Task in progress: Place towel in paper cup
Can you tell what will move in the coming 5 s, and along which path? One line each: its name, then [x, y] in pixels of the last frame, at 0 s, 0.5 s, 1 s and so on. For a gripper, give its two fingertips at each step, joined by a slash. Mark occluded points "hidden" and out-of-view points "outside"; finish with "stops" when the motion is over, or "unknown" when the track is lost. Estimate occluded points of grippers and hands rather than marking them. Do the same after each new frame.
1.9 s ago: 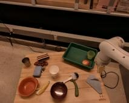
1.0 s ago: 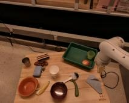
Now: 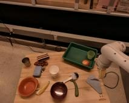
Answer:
blue-gray towel: [95, 84] [95, 84] [95, 84] [95, 84] [95, 84] [95, 84] [95, 84] [97, 87] stops
green tray: [80, 56] [80, 56] [80, 56] [80, 56] [80, 56] [80, 56] [81, 59] [84, 63] stops
green plastic cup: [91, 55] [91, 55] [91, 55] [91, 55] [91, 55] [91, 55] [93, 58] [95, 63] stops
red-orange apple: [86, 63] [86, 63] [86, 63] [86, 63] [86, 63] [86, 63] [87, 66] [87, 71] [88, 71] [88, 71] [89, 70]
robot's right gripper: [101, 79]/[96, 61] [102, 81]/[96, 63] [100, 83]/[94, 65] [99, 86]/[93, 69] [99, 88]/[92, 71] [98, 88]/[92, 72] [97, 87]/[92, 73] [98, 87]/[92, 72] [98, 89]/[91, 74] [98, 93]/[90, 77] [96, 93]/[88, 79]

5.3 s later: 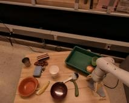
blue-gray towel: [97, 87] [97, 87] [97, 87] [97, 87] [97, 89] [98, 91] [98, 91] [95, 89] [92, 86] [88, 84] [85, 81]
robot's right gripper: [96, 93]/[88, 80] [97, 92]/[89, 79] [99, 92]/[91, 79] [100, 92]/[94, 78] [100, 91]/[94, 78] [98, 88]/[95, 81] [97, 85]/[96, 84] [98, 82]/[98, 81] [98, 81]/[97, 80] [99, 77]/[99, 76] [94, 72]/[93, 71]

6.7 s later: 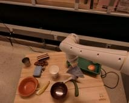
blue-gray towel: [75, 72] [79, 72] [73, 72] [69, 71] [67, 71] stops
robot's right gripper: [74, 67]/[73, 66] [81, 70]/[75, 63] [75, 69]/[69, 63] [74, 66]/[72, 65] [77, 69]/[70, 62] [76, 71]/[65, 61] [71, 70]/[61, 62] [72, 73]/[63, 65] [73, 73]/[65, 65] [72, 73]/[64, 65] [69, 71]/[61, 63]

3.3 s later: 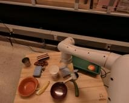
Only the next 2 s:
robot's right gripper: [72, 72]/[62, 64] [73, 74]/[64, 65] [72, 73]/[64, 64] [70, 72]/[62, 64] [68, 71]/[60, 63]

